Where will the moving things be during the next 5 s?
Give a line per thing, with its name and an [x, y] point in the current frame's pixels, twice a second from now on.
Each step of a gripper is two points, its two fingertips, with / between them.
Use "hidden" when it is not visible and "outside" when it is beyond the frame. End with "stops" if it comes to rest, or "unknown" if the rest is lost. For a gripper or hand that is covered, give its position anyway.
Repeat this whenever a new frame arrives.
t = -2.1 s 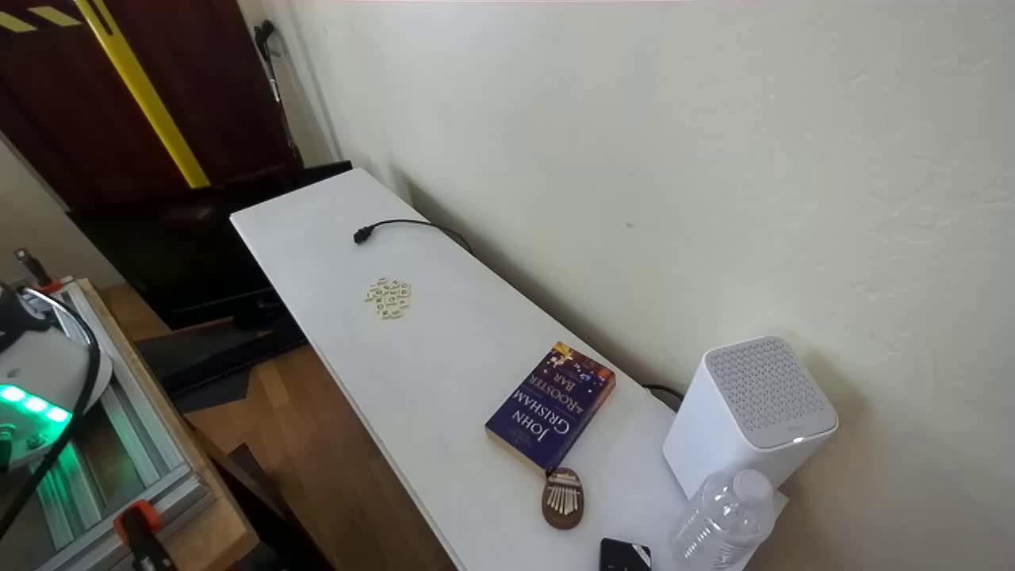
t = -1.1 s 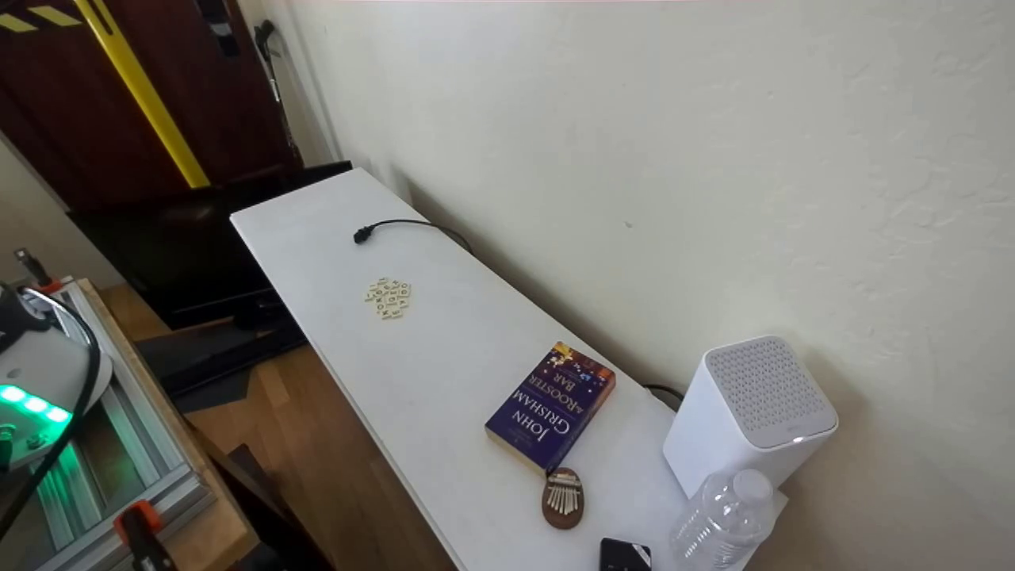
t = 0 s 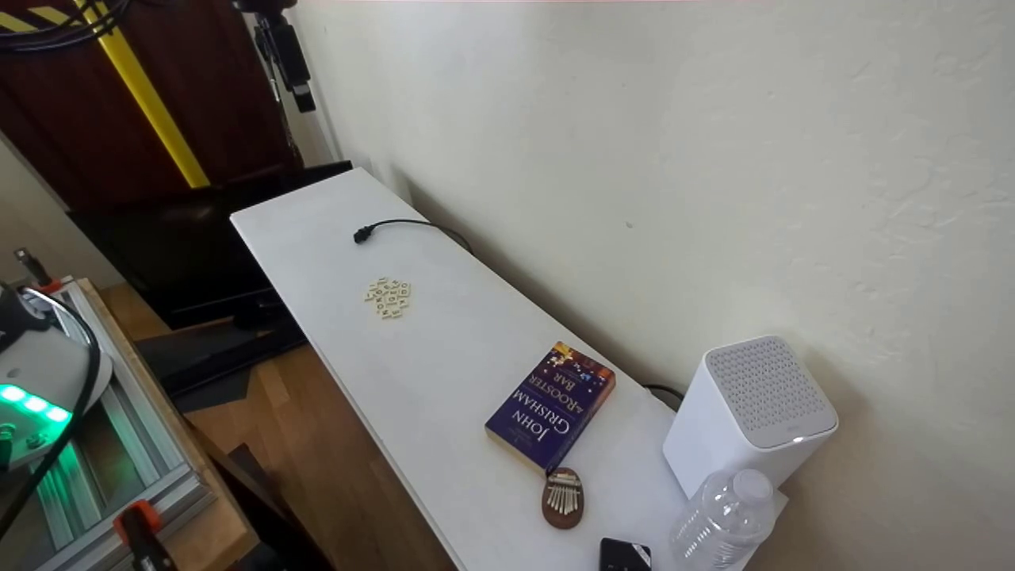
gripper: [310, 108]/[298, 89] [332, 179]/[323, 156] [357, 214]/[346, 189] [374, 265]/[364, 238] [374, 272]/[364, 245] [386, 278]/[375, 252] [400, 290]/[390, 270] [403, 298]/[400, 292] [405, 299]/[404, 299] stops

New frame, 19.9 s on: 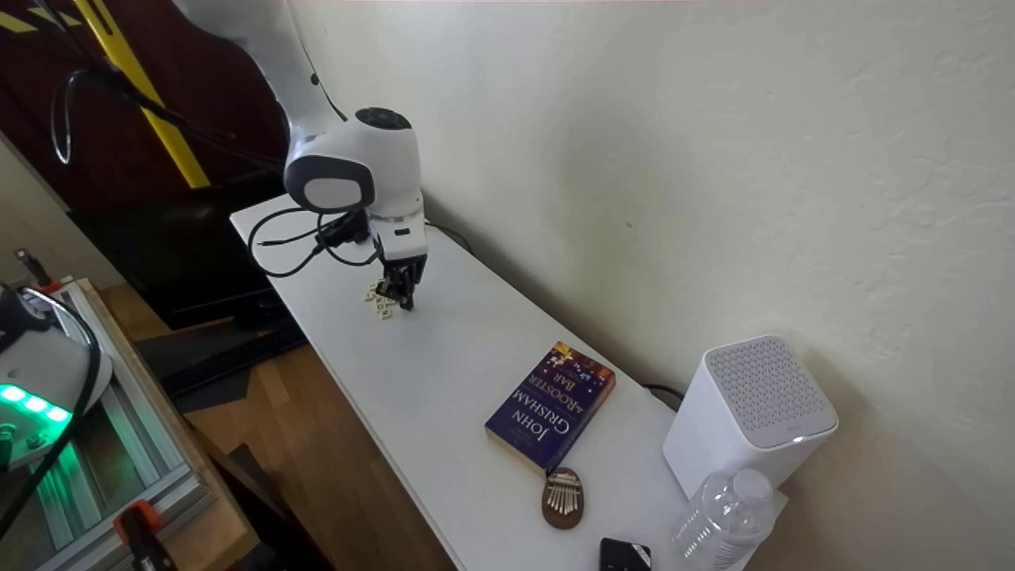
gripper: [407, 309]/[407, 308] [408, 308]/[408, 308] [409, 308]/[409, 308] [414, 310]/[414, 309] [408, 301]/[408, 300] [396, 304]/[396, 304] [394, 301]/[394, 301] [388, 305]/[387, 305] [382, 319]/[382, 319] [390, 317]/[390, 317] [390, 313]/[390, 313]

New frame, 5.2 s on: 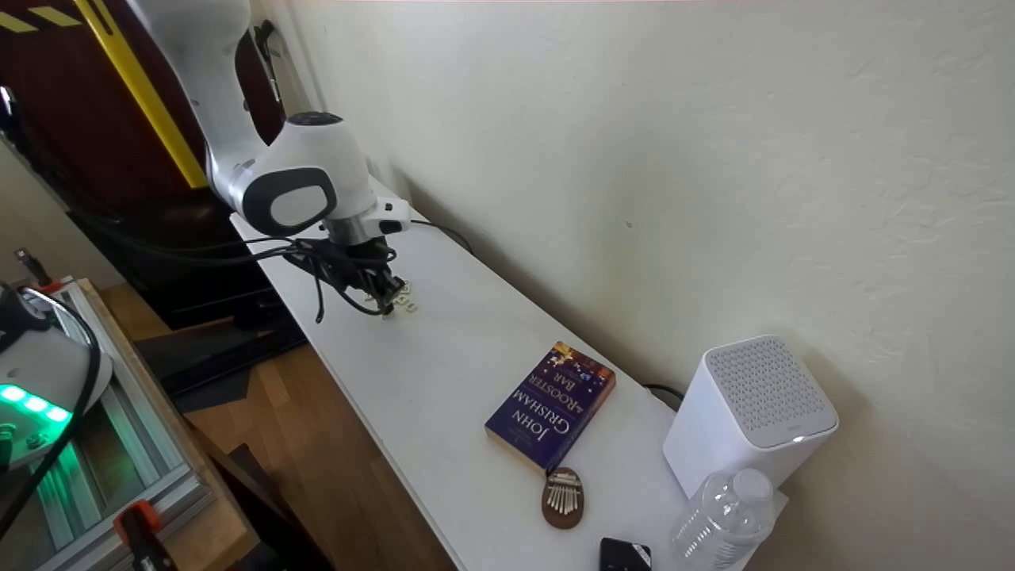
cream letter tile: [385, 314] [387, 315] [393, 319] [401, 324] [407, 325] [413, 323] [419, 319] stops
gripper: [388, 312]/[387, 311] [386, 311]/[385, 311] [394, 316]/[394, 316] [401, 321]/[401, 321] [409, 326]/[409, 326] [414, 324]/[415, 324] [421, 318]/[421, 318] [422, 314]/[422, 313] stops

